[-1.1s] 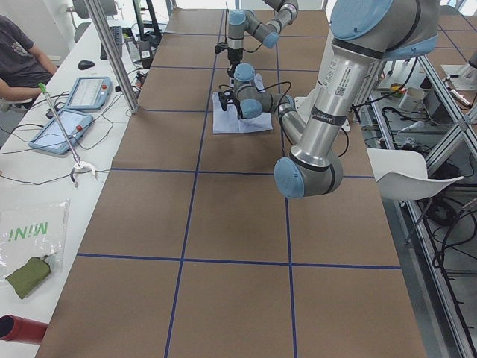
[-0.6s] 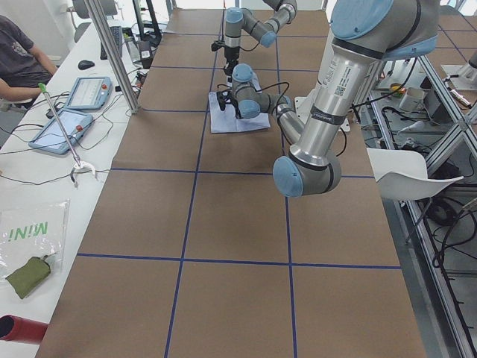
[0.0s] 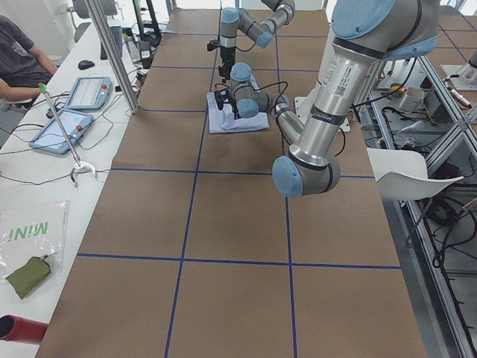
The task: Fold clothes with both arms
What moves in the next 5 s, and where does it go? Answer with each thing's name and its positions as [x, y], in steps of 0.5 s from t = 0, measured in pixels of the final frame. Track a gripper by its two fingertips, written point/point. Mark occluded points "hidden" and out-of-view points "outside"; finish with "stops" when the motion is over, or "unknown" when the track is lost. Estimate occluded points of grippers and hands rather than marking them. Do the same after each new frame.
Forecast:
robot's left gripper: [236, 118]/[234, 114] [232, 122]/[227, 107] [221, 126]/[218, 110] [201, 145]/[203, 127] [184, 183]/[193, 164] [188, 214]/[198, 193] [189, 231]/[199, 209] [192, 244]/[200, 221] [198, 252]/[207, 228] [200, 259]/[209, 234] [200, 259]/[209, 233]
robot's right gripper: [224, 83]/[228, 81] [222, 83]/[229, 77] [219, 79]/[223, 72] [207, 48]/[208, 40] [215, 19]/[214, 12] [232, 7]/[230, 1] [235, 3]/outside [236, 4]/outside [237, 5]/outside [238, 7]/[238, 2] [240, 7]/[241, 1]

